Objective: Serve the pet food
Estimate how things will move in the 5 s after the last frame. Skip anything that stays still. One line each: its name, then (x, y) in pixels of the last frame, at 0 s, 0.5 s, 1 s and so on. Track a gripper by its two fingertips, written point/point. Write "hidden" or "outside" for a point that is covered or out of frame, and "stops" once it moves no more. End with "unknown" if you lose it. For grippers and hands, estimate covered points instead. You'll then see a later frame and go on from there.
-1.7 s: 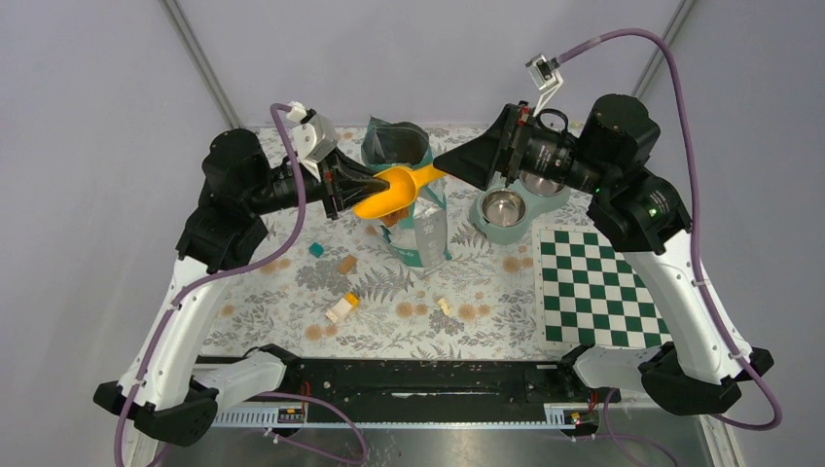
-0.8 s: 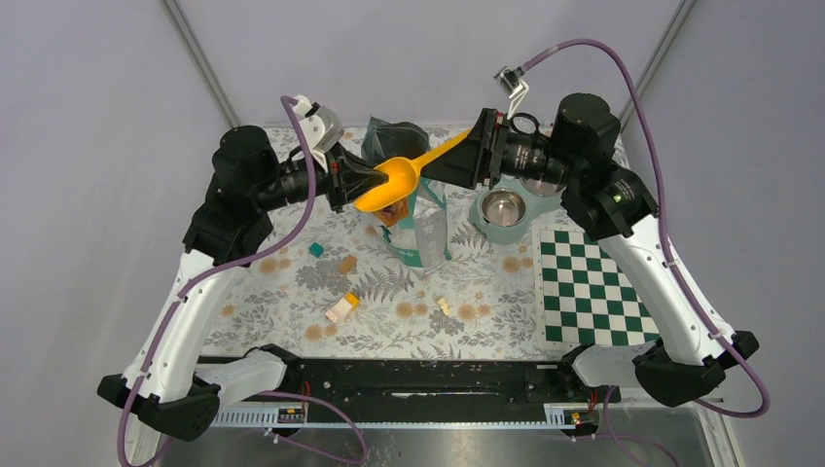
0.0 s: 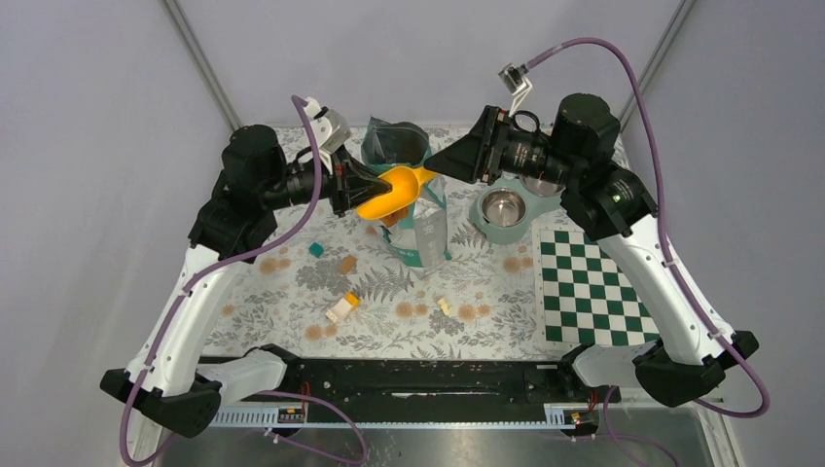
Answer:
orange plastic scoop: (398, 190) (413, 181) (452, 159) (479, 142) (473, 139) (465, 138) (465, 142) (466, 145) (466, 143) (460, 142) (437, 164)
teal pet food bag: (406, 196) (406, 196) (406, 196) (398, 197) (369, 193) (343, 184) (342, 184) (337, 184) (316, 179) (305, 172) (336, 185)
small teal cube: (316, 249) (316, 249) (316, 249) (316, 249) (316, 249) (316, 249) (316, 249) (316, 249) (306, 251) (281, 255) (277, 255)
robot's left gripper: (392, 183)/(393, 185) (379, 164)/(398, 187) (347, 138)/(379, 133) (373, 157)/(374, 157) (322, 138)/(323, 138) (276, 122)/(296, 116) (285, 147)/(308, 137) (303, 142)/(304, 142) (272, 127)/(273, 127) (267, 112)/(268, 112) (357, 134)/(358, 134)
robot's right gripper: (424, 163)/(432, 161) (433, 161)/(438, 160) (502, 137)/(510, 136) (502, 132)/(511, 131) (496, 124)/(506, 123) (484, 123)/(494, 122) (487, 131)/(496, 130) (486, 131)/(495, 130) (486, 130)/(496, 129) (483, 128)/(492, 128) (448, 152)/(456, 153)

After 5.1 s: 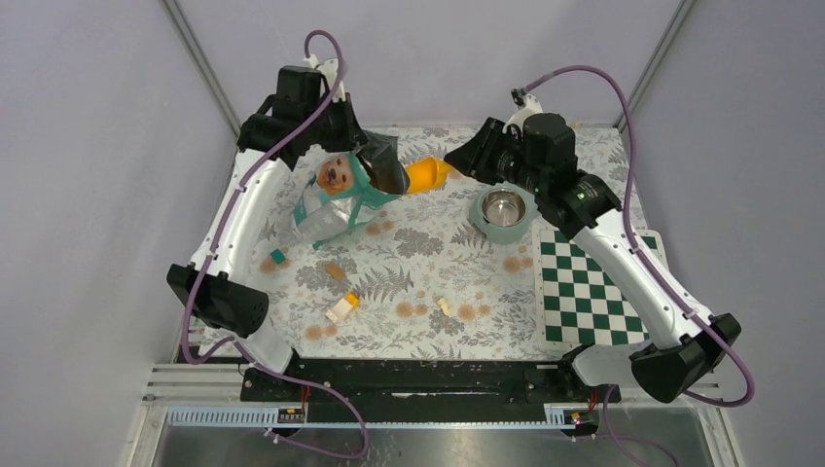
orange plastic scoop: (429, 173) (445, 159) hidden hidden hidden (433, 184) (433, 179) (435, 173) (437, 172) (438, 177) (460, 154)
teal pet food bag: (347, 191) (354, 195) (364, 200) (373, 205) (370, 204) (368, 199) (365, 198) (367, 196) (370, 195) (370, 194) (366, 189)
robot's left gripper: (368, 141)/(368, 141) (379, 152)/(380, 152) (395, 159)/(396, 159) (424, 173)/(425, 173) (420, 172)/(421, 172) (407, 160)/(408, 160) (403, 157)/(404, 157) (399, 149)/(400, 149) (401, 150)/(402, 150) (398, 149)/(398, 149) (383, 139)/(383, 139)
robot's right gripper: (446, 157)/(453, 159) (472, 145)/(479, 149) (444, 164)/(451, 167) (422, 200)/(429, 202) (407, 189)/(411, 193) (455, 173)/(457, 178) (463, 173)/(466, 177) (463, 157)/(467, 158) (461, 159)/(466, 159) (464, 171)/(466, 176) (495, 153)/(493, 158)

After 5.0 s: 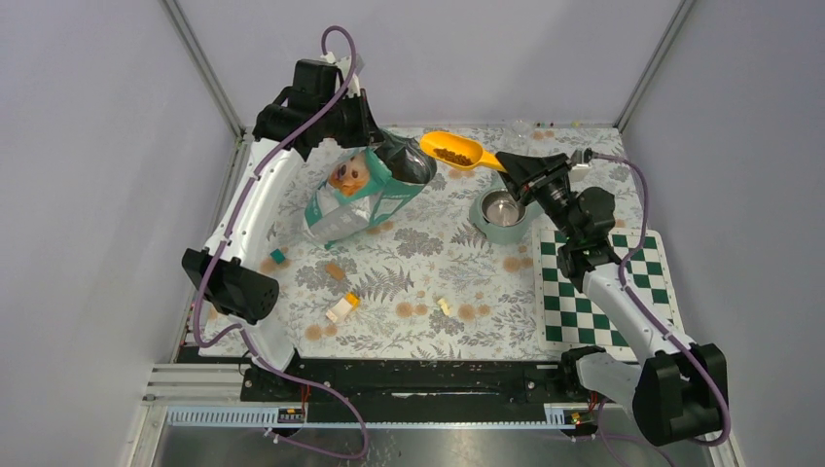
orange plastic scoop: (462, 152) (501, 174) (516, 194) (531, 215) (506, 192) (468, 158) (443, 135) hidden hidden hidden (404, 181)
robot's right gripper: (499, 153)/(497, 158) (539, 186)/(538, 191) (554, 215)/(556, 222) (554, 215)/(558, 222) (553, 192)/(559, 197) (511, 149)/(515, 152) (467, 130)/(473, 132) (413, 164)/(421, 165) (384, 178)/(391, 180) (383, 176)/(386, 179) (413, 173)/(416, 178)

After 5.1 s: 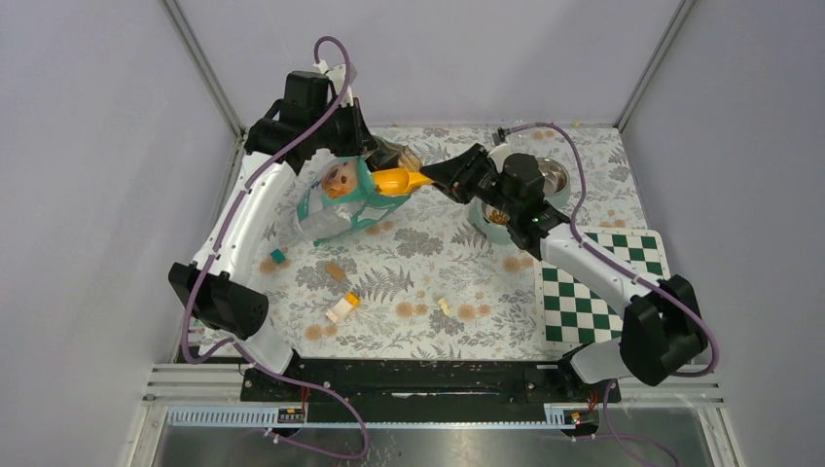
orange plastic scoop: (404, 181) (411, 163) (401, 174) (397, 186) hidden (404, 177) (414, 174) (425, 171) (414, 181) hidden hidden
robot's left gripper: (376, 146)/(377, 146) (373, 145)/(373, 145) (380, 148)/(380, 148) (399, 156)/(400, 156) (395, 154)/(396, 154) (391, 153)/(392, 153) (382, 147)/(383, 147) (375, 143)/(375, 142) (394, 156)/(394, 156) (404, 161)/(404, 161) (405, 170)/(406, 170)
robot's right gripper: (422, 169)/(425, 174) (448, 154)/(449, 160) (424, 162)/(427, 167) (392, 183)/(397, 187) (388, 172)/(390, 177) (420, 168)/(421, 174) (451, 164)/(450, 170) (462, 163)/(462, 168) (427, 168)/(431, 172) (402, 189)/(407, 193) (389, 194)/(391, 198)

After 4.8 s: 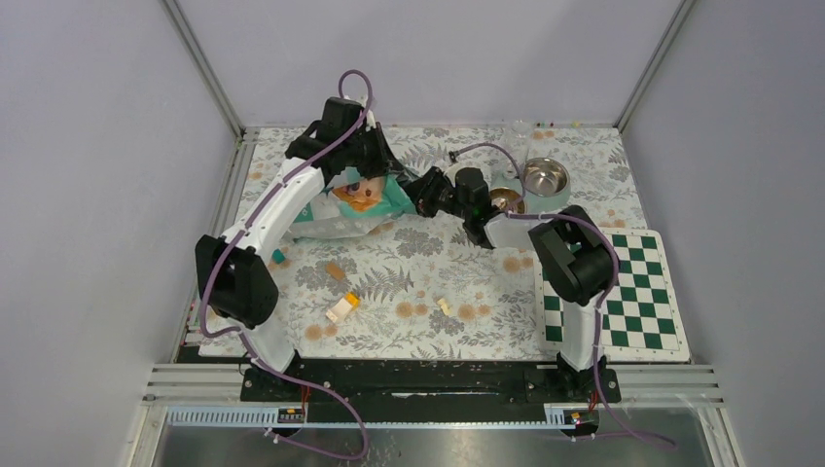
orange plastic scoop: hidden hidden (411, 186) (421, 182) (440, 177) (495, 182) (520, 199) (534, 210) (539, 210) (510, 201) (452, 186)
teal pet food bag: (355, 204) (355, 204) (346, 199) (339, 196) (338, 194) (339, 191) (338, 190) (338, 190) (338, 190) (340, 193) (343, 198)
robot's left gripper: (404, 170)/(405, 170) (404, 171)/(404, 171) (387, 157)/(387, 157) (383, 156)/(384, 156) (371, 148)/(371, 147) (369, 146)/(369, 146) (365, 144)/(365, 144) (364, 144)/(364, 143) (364, 144)/(365, 144) (366, 147)/(367, 147) (379, 161)/(380, 161)
robot's right gripper: (391, 195)/(394, 199) (395, 191)/(395, 195) (437, 177)/(437, 183) (447, 177)/(448, 182) (472, 170)/(472, 175) (525, 183)/(524, 188) (559, 200)/(559, 206) (561, 206)/(563, 213) (554, 202)/(559, 207) (555, 189)/(562, 195) (484, 175)/(487, 178)

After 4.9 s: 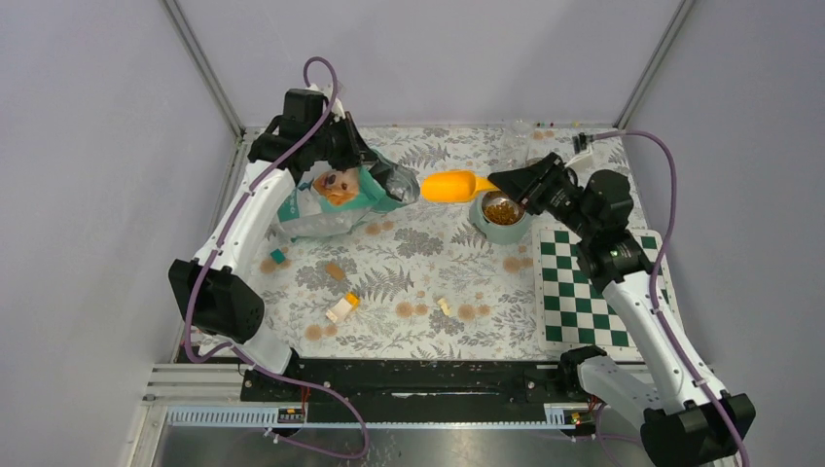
orange plastic scoop: (458, 186) (412, 187) hidden hidden hidden (387, 182) (394, 182) (397, 176) (392, 171) (388, 166) (391, 157)
teal pet food bag: (343, 197) (343, 201) (342, 200) (336, 198) (335, 203) (330, 202) (326, 199) (324, 199) (322, 197) stops
robot's left gripper: (377, 159)/(378, 159) (384, 169)/(384, 168) (387, 161)/(388, 161) (384, 163)/(385, 163) (378, 167)/(378, 166) (375, 166)/(376, 166) (361, 156)/(361, 155) (359, 154)/(360, 154) (358, 151)/(359, 151) (353, 148)/(353, 147) (348, 145)/(349, 145)
robot's right gripper: (491, 176)/(494, 179) (432, 171)/(438, 174) (383, 187)/(389, 190) (363, 189)/(367, 191) (358, 187)/(359, 190) (398, 176)/(398, 180) (418, 171)/(419, 175) (423, 163)/(426, 167) (409, 154)/(414, 156) (409, 152)/(414, 155) (423, 145)/(424, 150)

